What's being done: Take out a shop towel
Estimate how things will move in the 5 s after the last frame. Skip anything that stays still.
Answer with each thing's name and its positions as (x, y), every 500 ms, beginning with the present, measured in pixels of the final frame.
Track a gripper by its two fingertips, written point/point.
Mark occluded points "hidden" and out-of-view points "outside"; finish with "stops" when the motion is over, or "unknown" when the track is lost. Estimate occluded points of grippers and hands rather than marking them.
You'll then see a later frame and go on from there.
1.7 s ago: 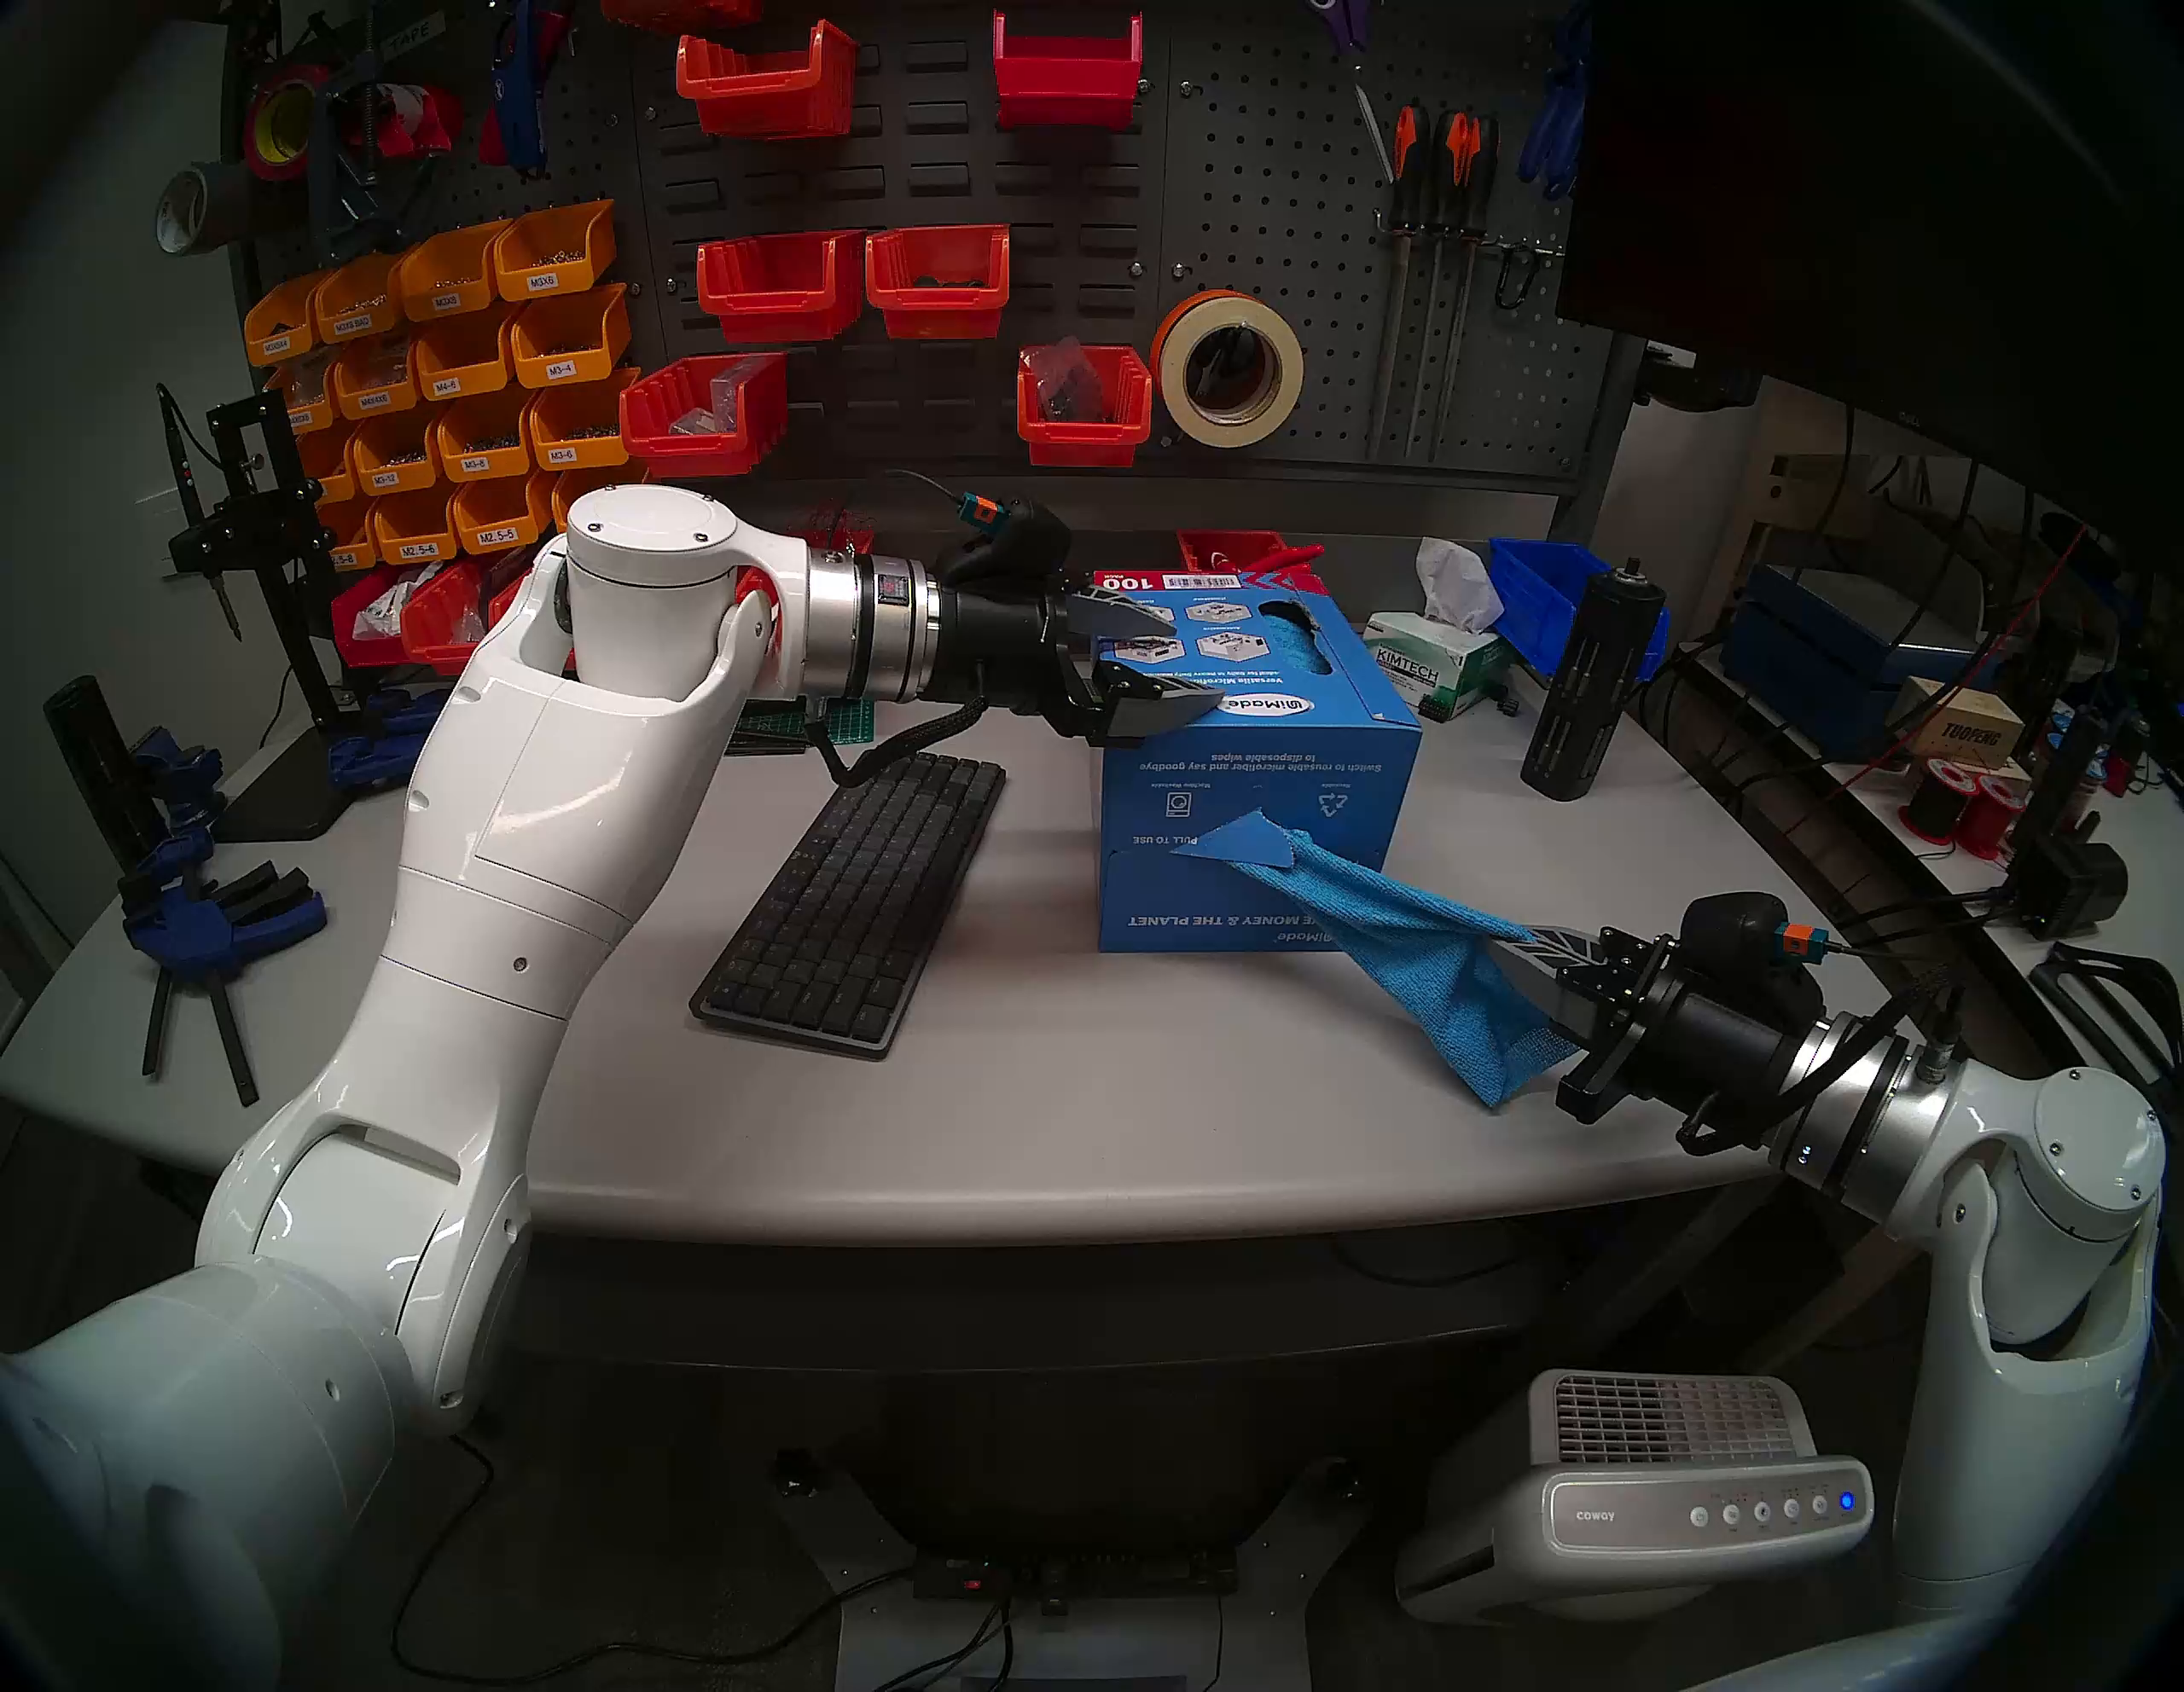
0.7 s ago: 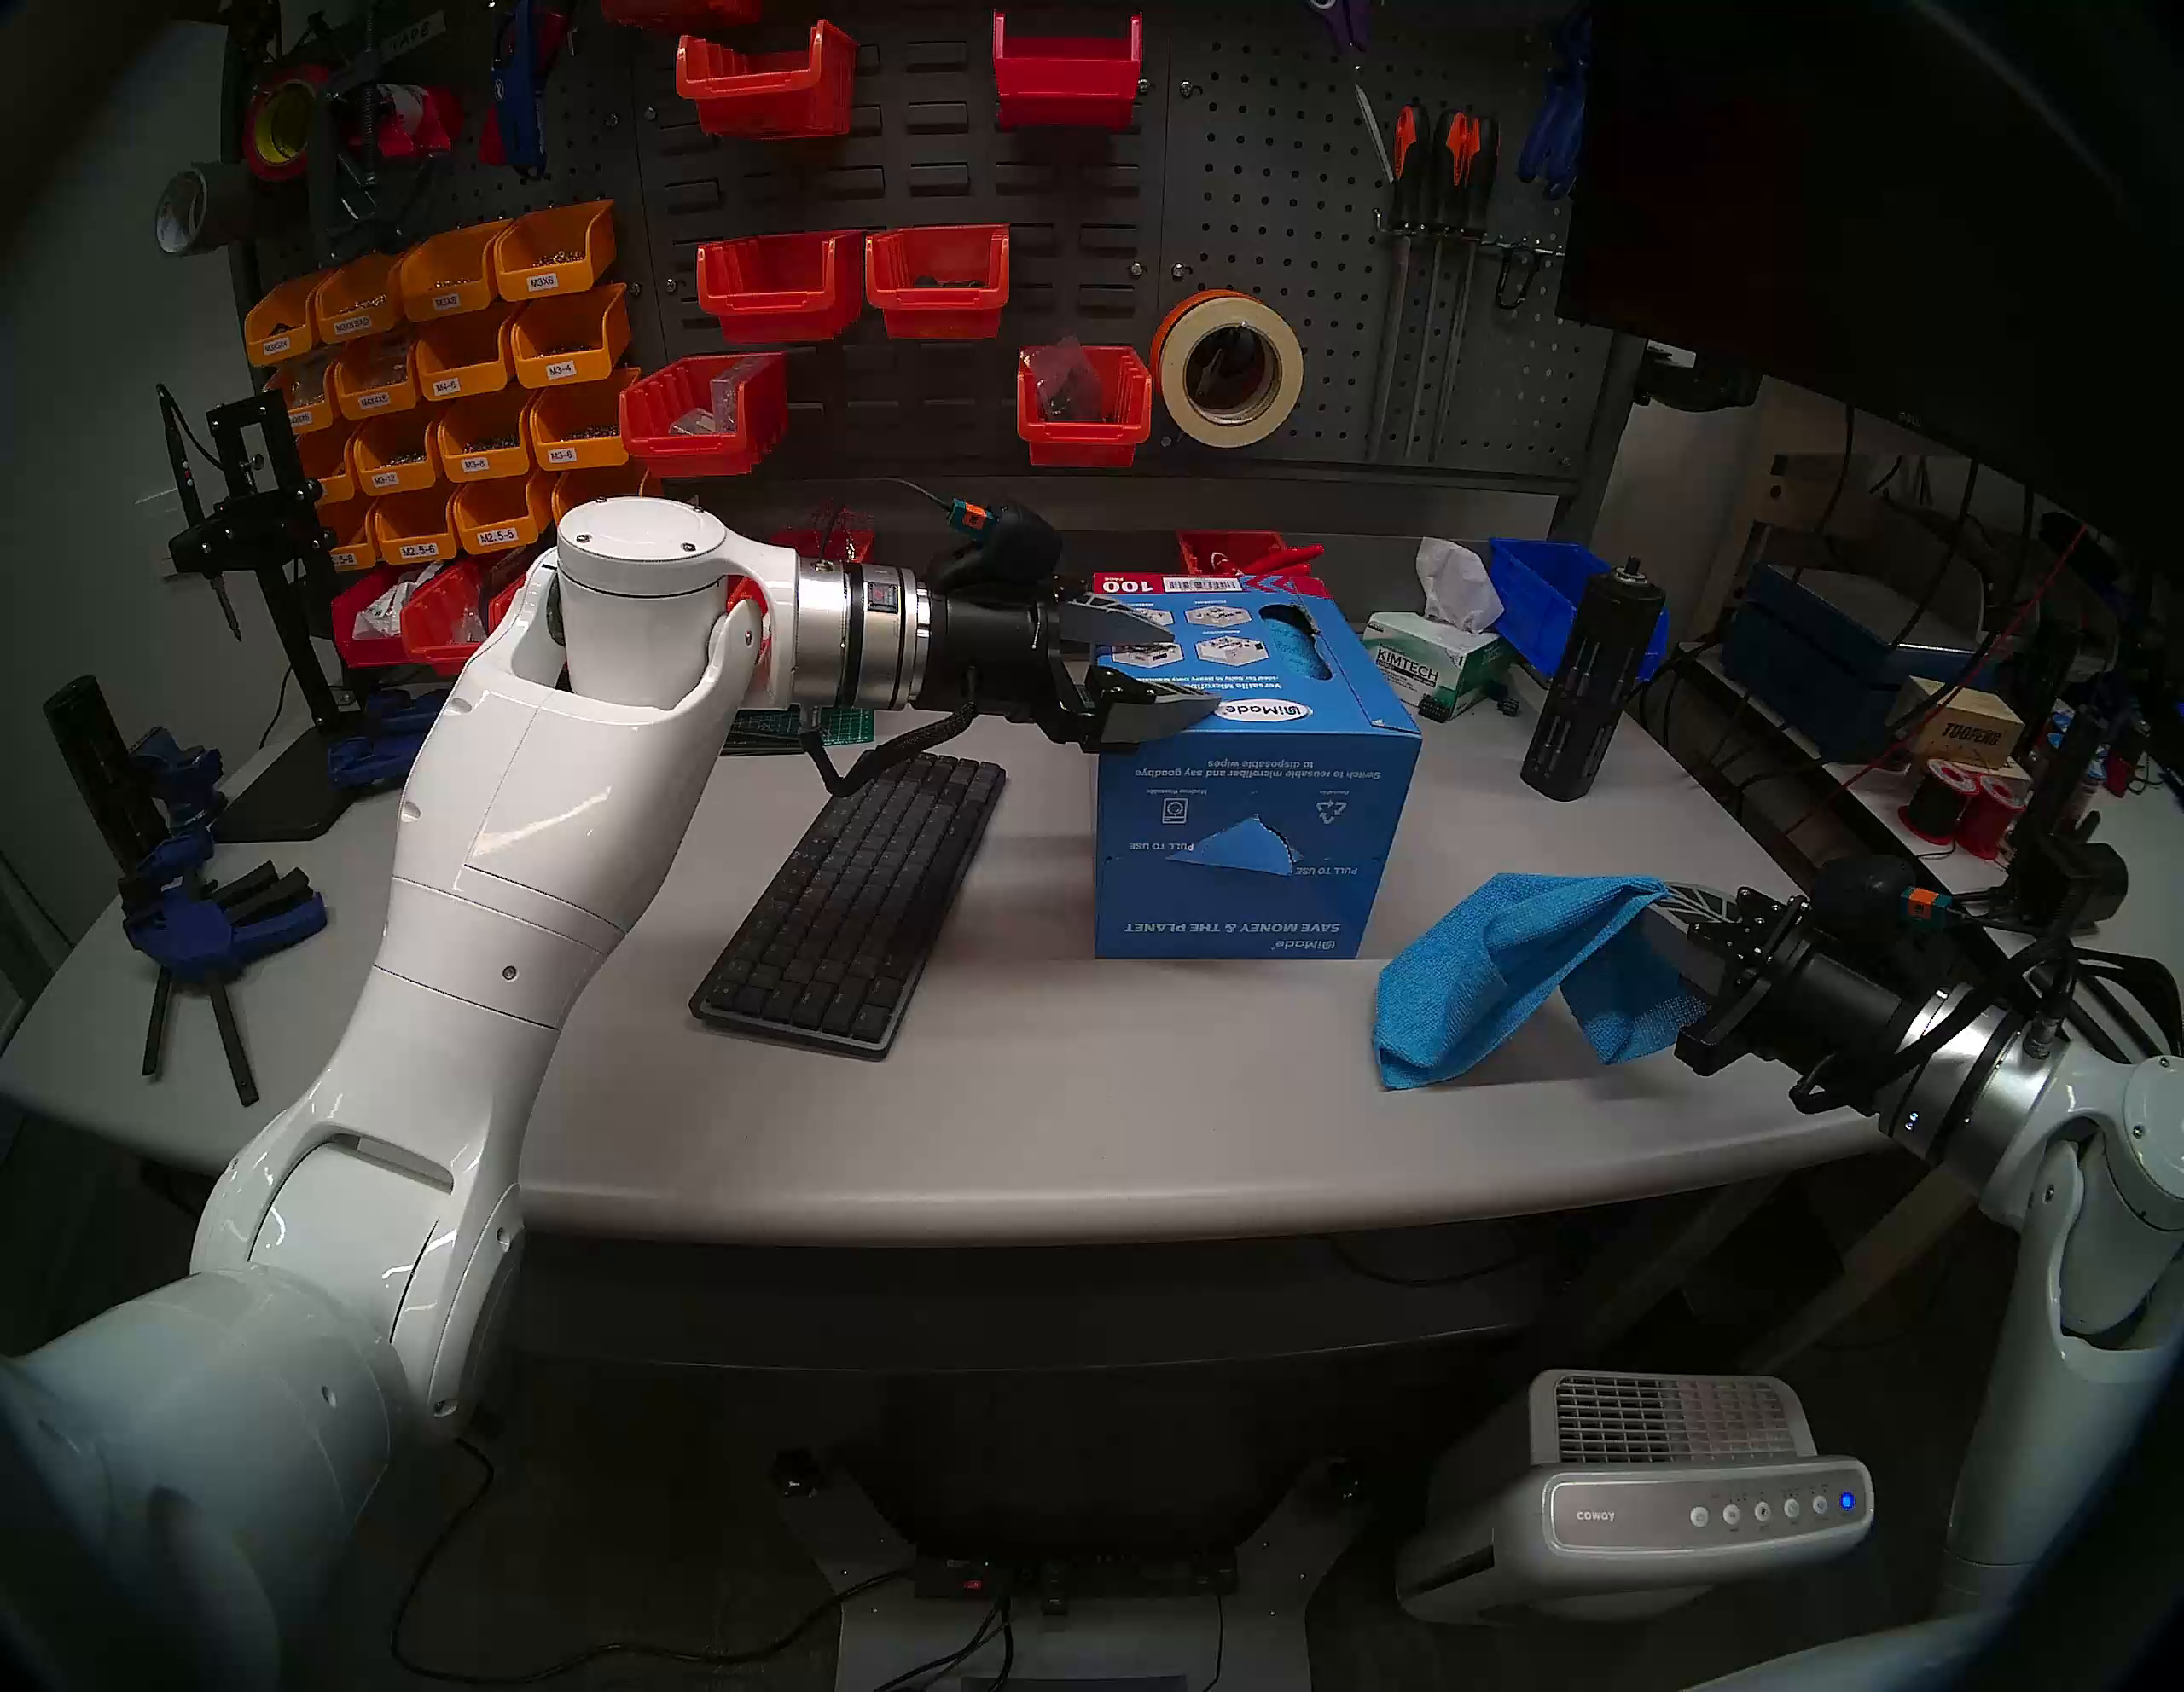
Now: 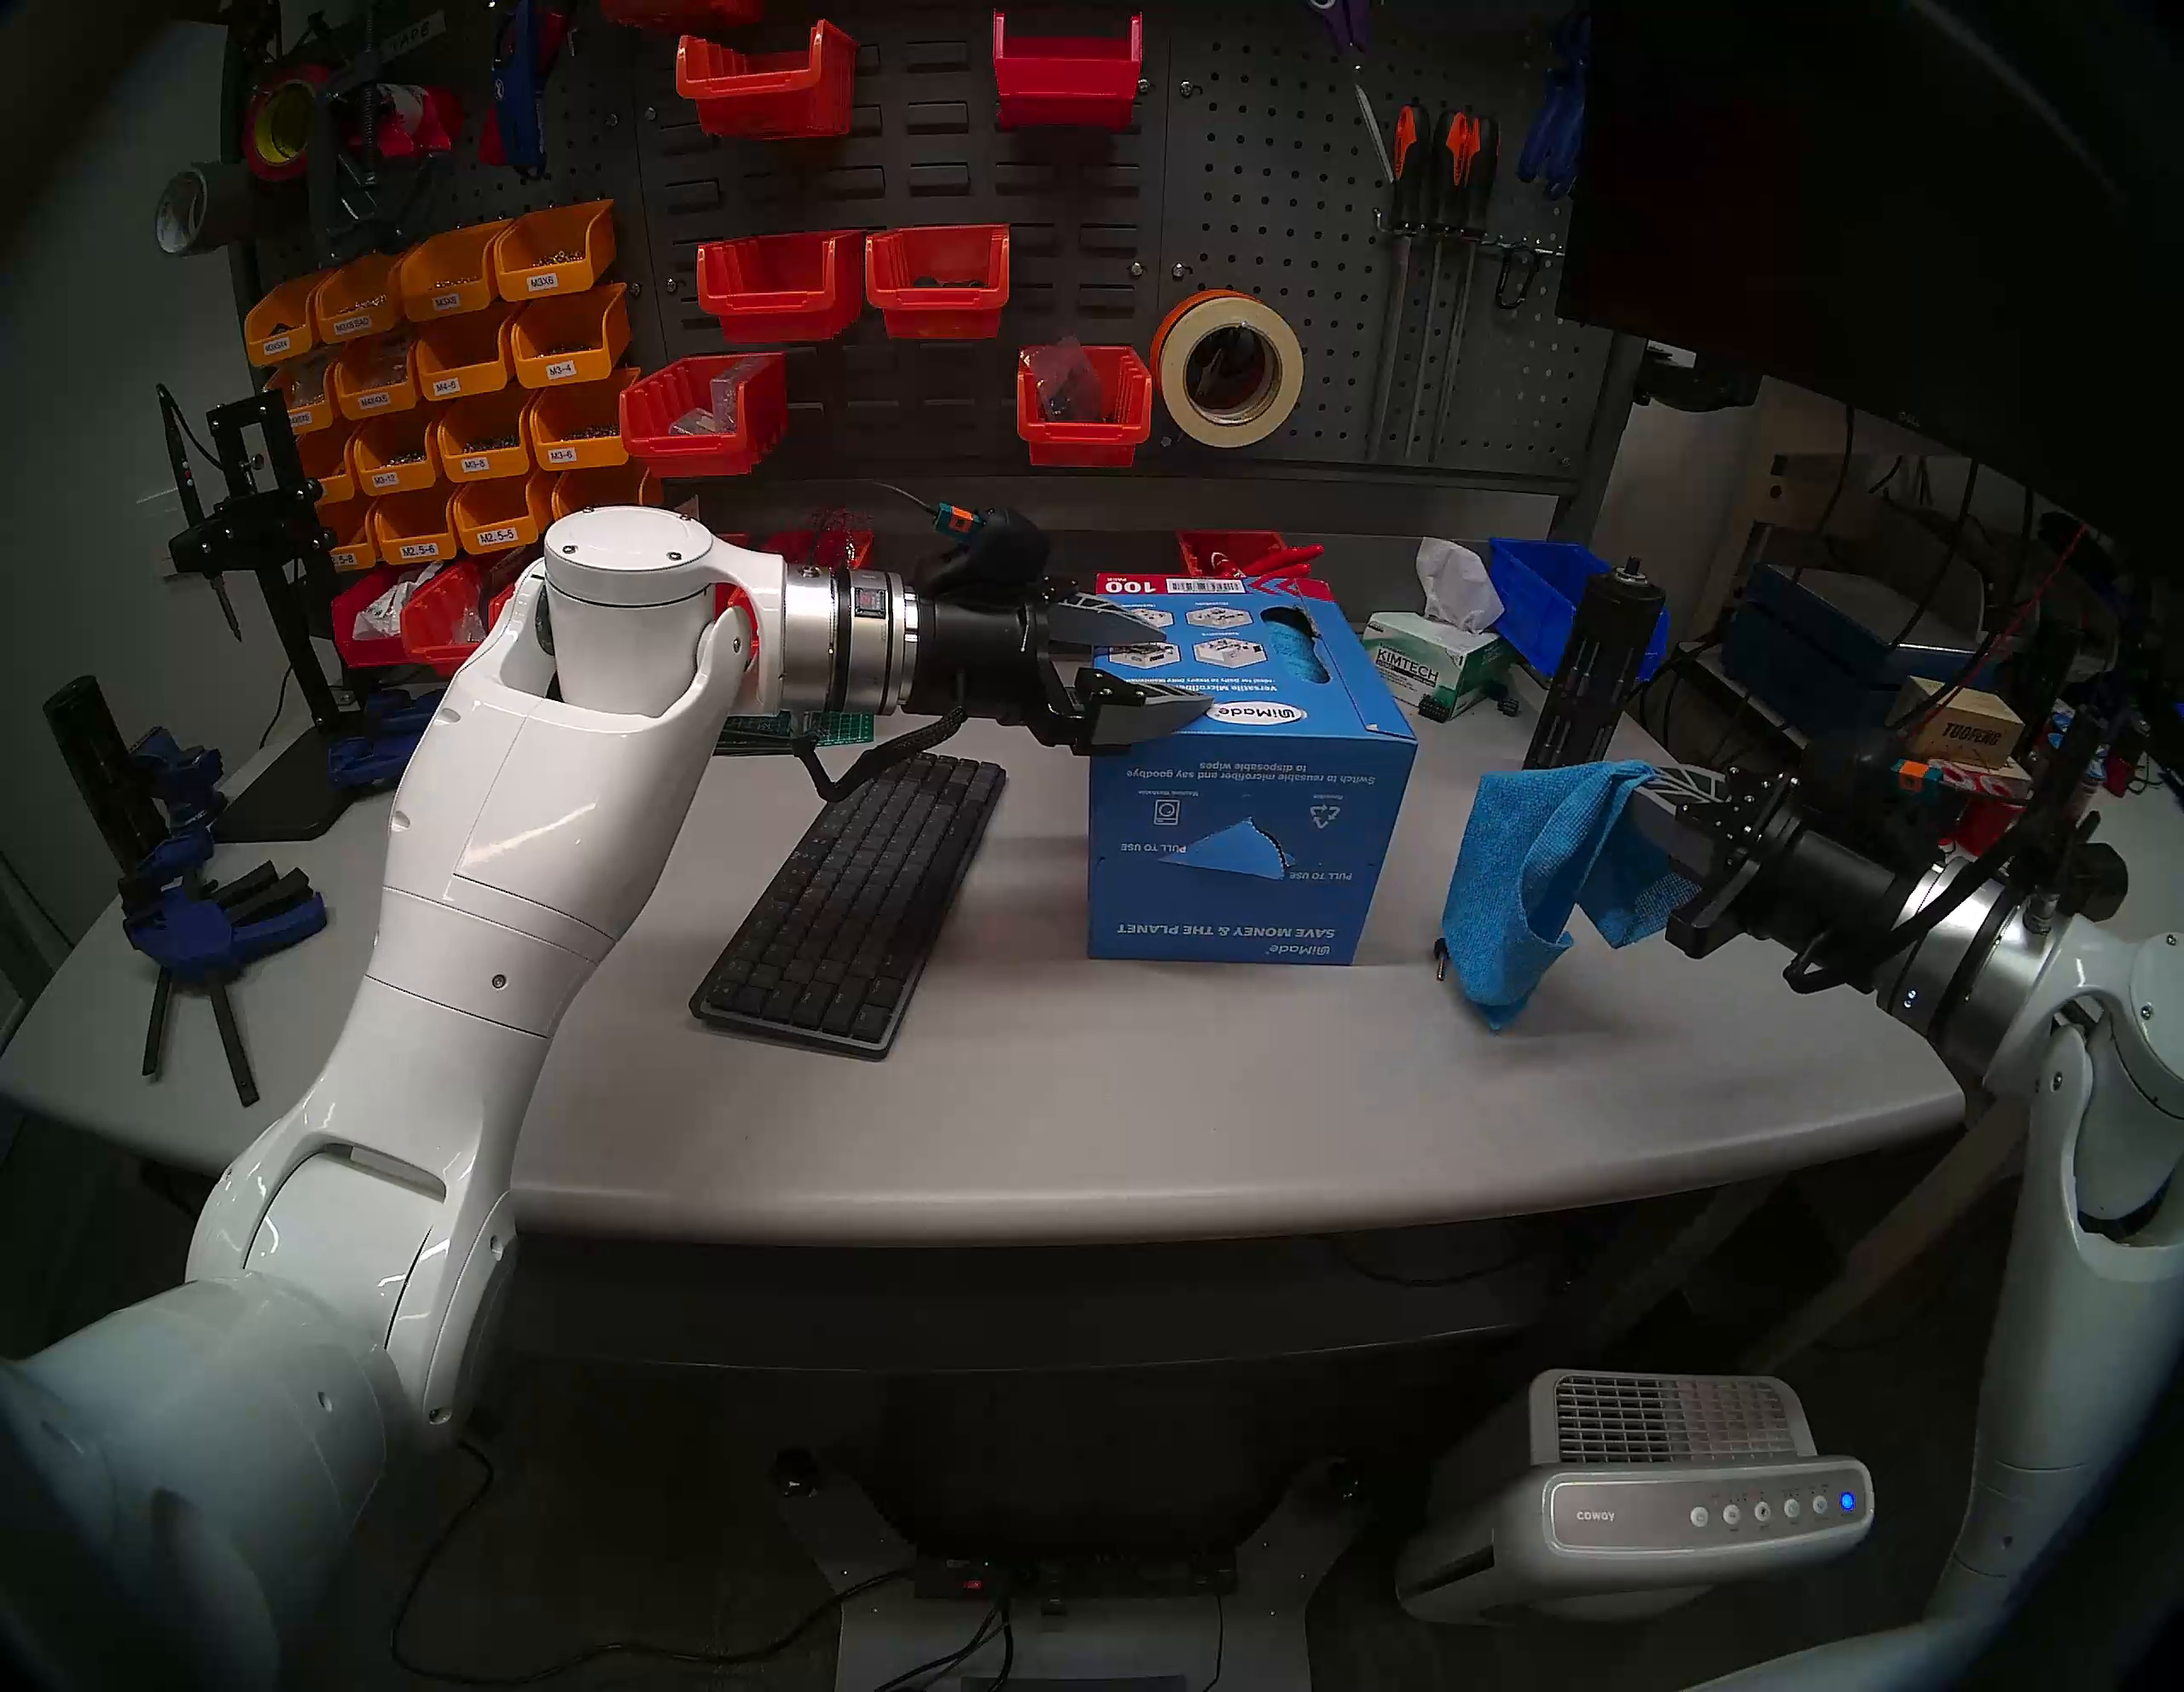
blue shop towel: (1546, 873) (1529, 787) (1512, 700) (1509, 612) (1505, 532) (1406, 504) (1321, 498) (1201, 508) (1128, 496) (1056, 483) (983, 471)
robot's left gripper: (1109, 627)/(1149, 698) (1105, 626)/(1146, 696) (1084, 577)/(1132, 645) (995, 377)/(1058, 436) (864, 436)/(928, 485) (826, 481)/(890, 529) (801, 482)/(865, 530) (782, 471)/(847, 519) (732, 461)/(797, 508) (681, 456)/(744, 501) (658, 437)/(716, 483)
robot's right gripper: (1675, 787)/(1673, 789) (1688, 651)/(1686, 653) (1632, 576)/(1630, 578) (1615, 521)/(1612, 524) (1616, 412)/(1614, 415) (1531, 374)/(1529, 377) (1427, 367)/(1425, 370) (1311, 377)/(1308, 380) (1202, 381)/(1200, 384) (1101, 377)/(1099, 378) (1047, 349)/(1044, 351)

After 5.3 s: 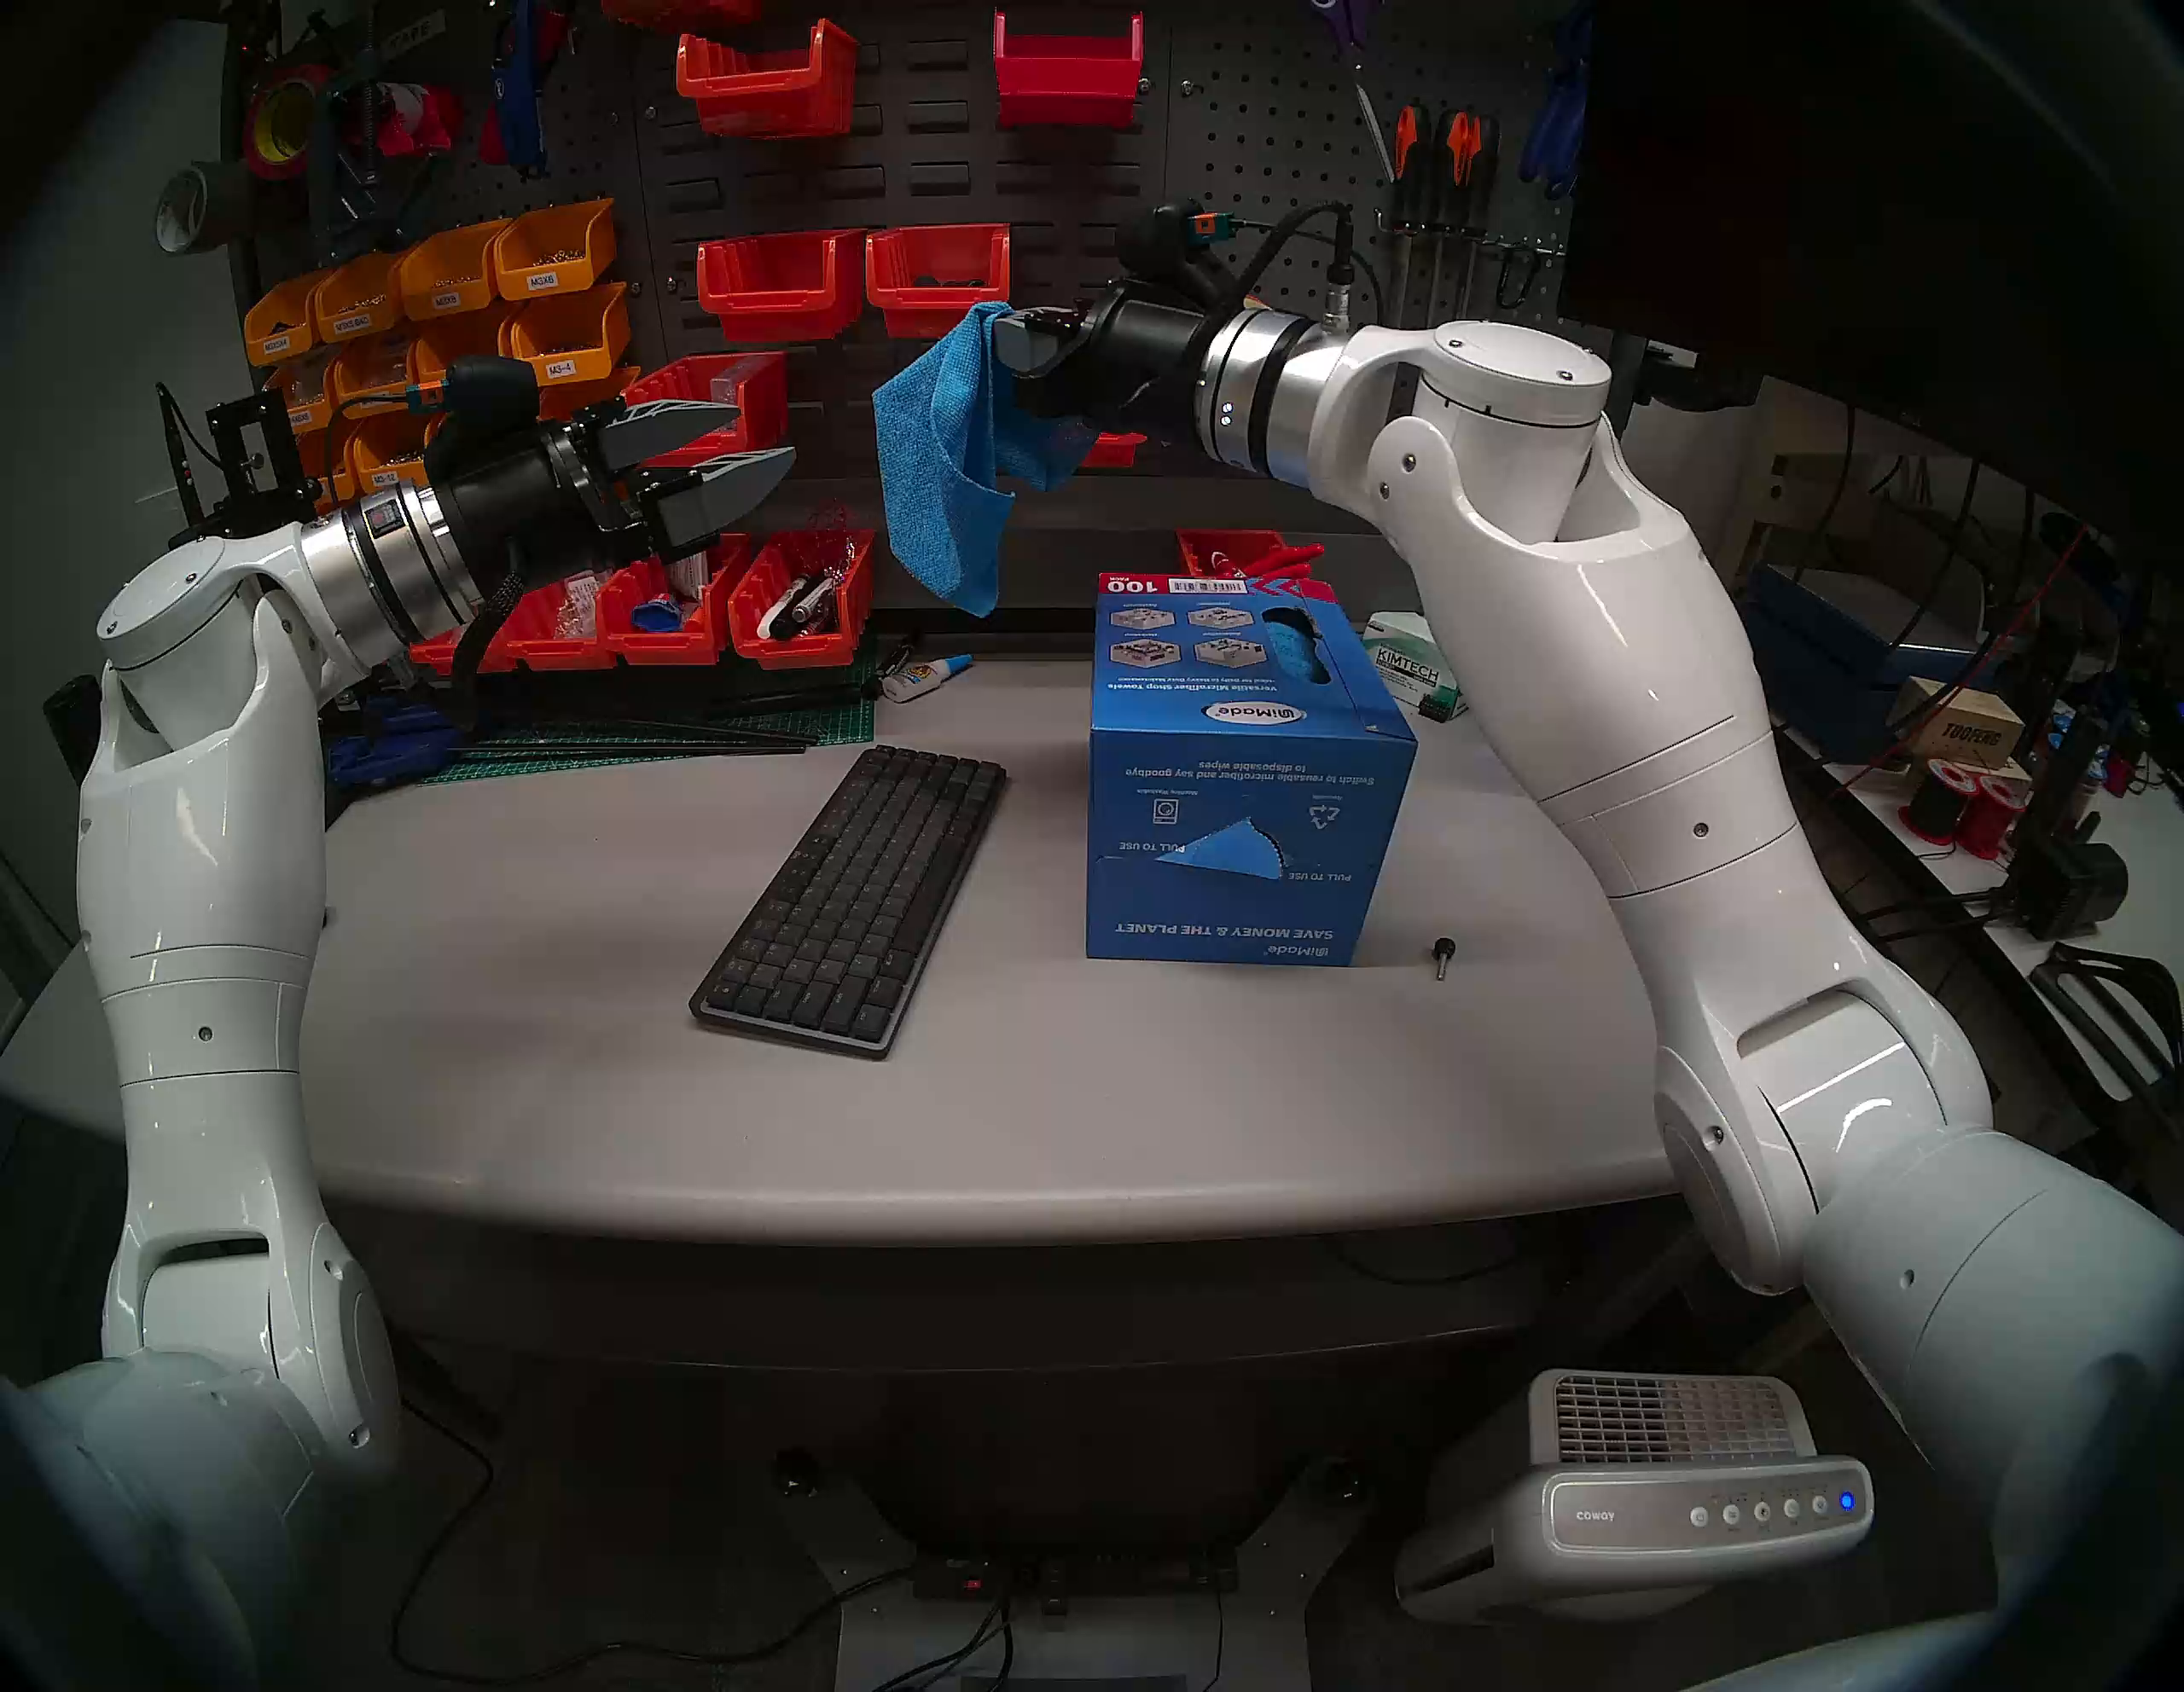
blue shop towel: (962, 443) (921, 362) (959, 348) (1007, 438) (990, 458) (976, 464) (967, 465) (958, 467) (952, 481) (933, 516) (938, 605)
robot's left gripper: (669, 428)/(719, 476) (734, 404)/(760, 445) (758, 391)/(778, 411) (755, 389)/(769, 414) (778, 396)/(788, 435) (794, 407)/(804, 453) (804, 408)/(818, 456) (822, 433)/(822, 435) (821, 443)/(822, 445) (803, 467)/(805, 469) (833, 487)/(853, 527)
robot's right gripper: (1018, 325)/(1016, 326) (983, 226)/(981, 227) (1036, 213)/(1034, 214) (1076, 304)/(1075, 304) (1053, 323)/(1051, 324) (1034, 318)/(1033, 319) (1019, 303)/(1018, 304) (1017, 298)/(1016, 298) (1105, 375)/(1048, 406) (1179, 438)/(1124, 469) (1194, 431)/(1140, 462)

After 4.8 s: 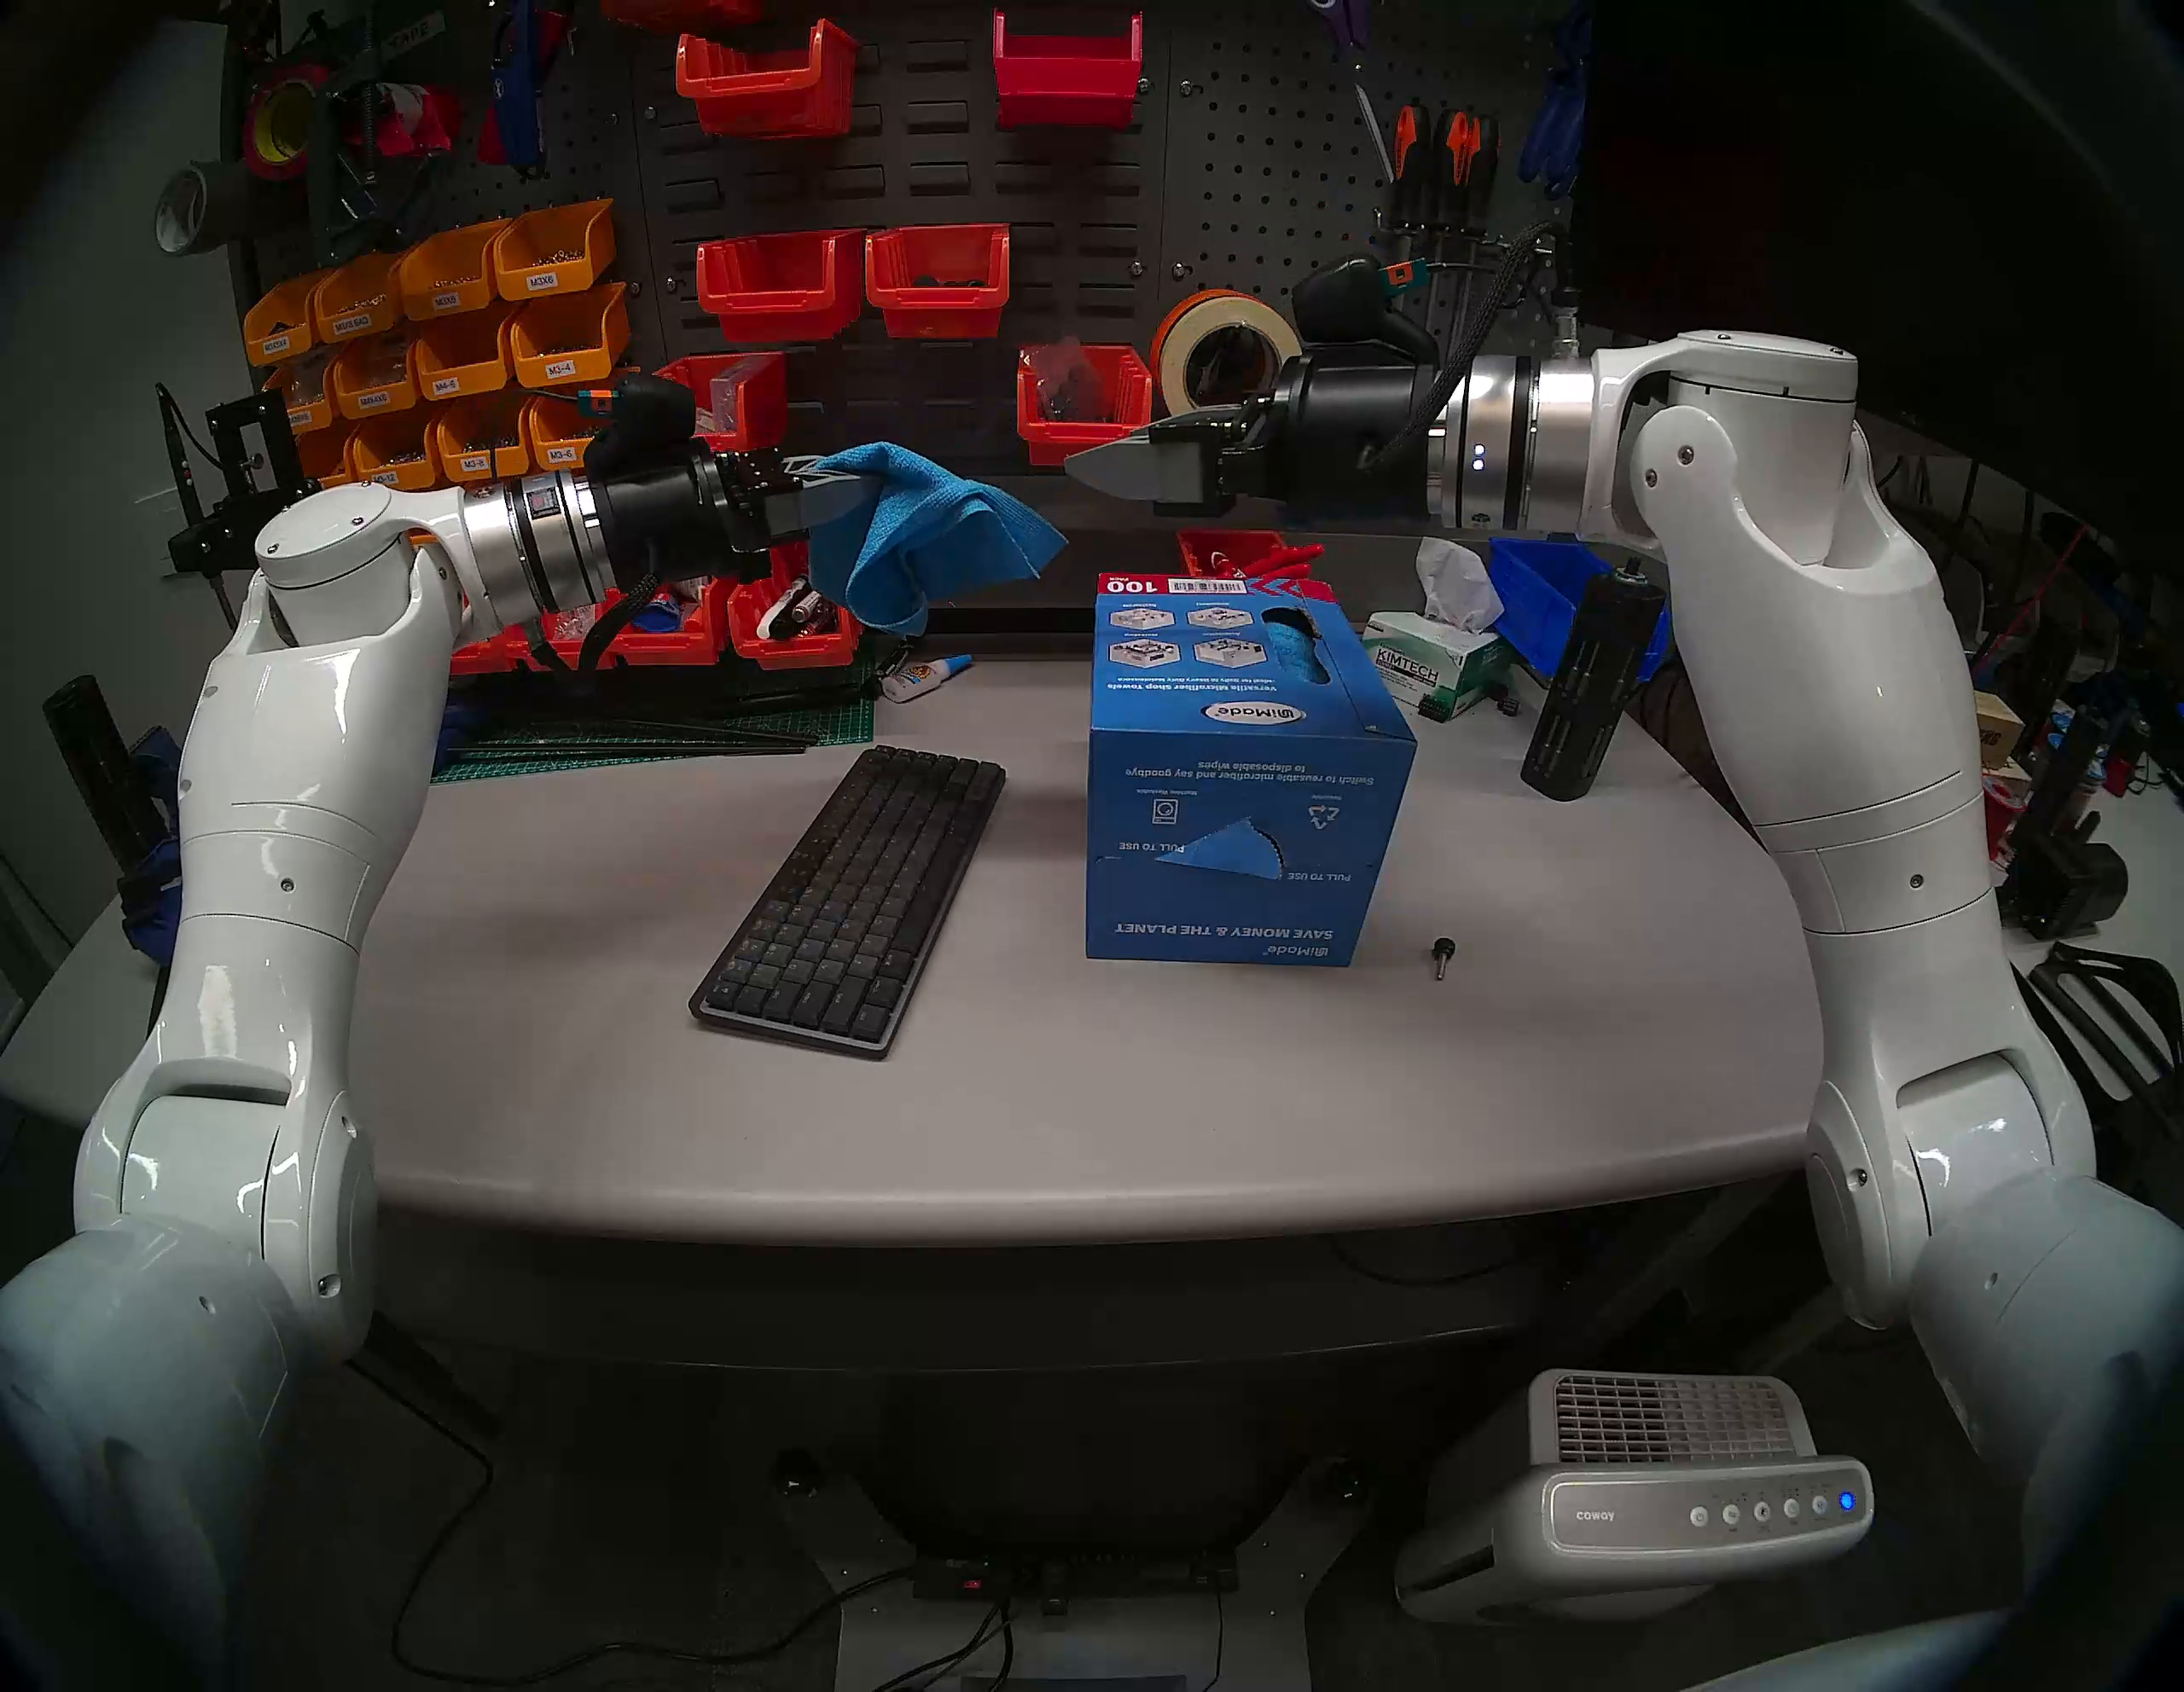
blue shop towel: (925, 532) (957, 714) (983, 860) stops
robot's left gripper: (824, 489)/(826, 491) (810, 475)/(846, 564) (719, 417)/(770, 504) (628, 423)/(701, 487) (621, 464)/(712, 503) (590, 499)/(697, 522) (549, 548)/(668, 560) (524, 580)/(647, 585) (514, 608)/(635, 608) (507, 647)/(627, 646) (516, 653)/(638, 649)
robot's right gripper: (1193, 432)/(1139, 463) (1198, 430)/(1144, 462) (1234, 414)/(1178, 447) (1380, 404)/(1300, 448) (1489, 483)/(1395, 526) (1555, 539)/(1449, 574) (1618, 572)/(1501, 595) (1660, 622)/(1540, 640) (1605, 628)/(1492, 652) (1605, 612)/(1492, 638) (1619, 607)/(1506, 633)

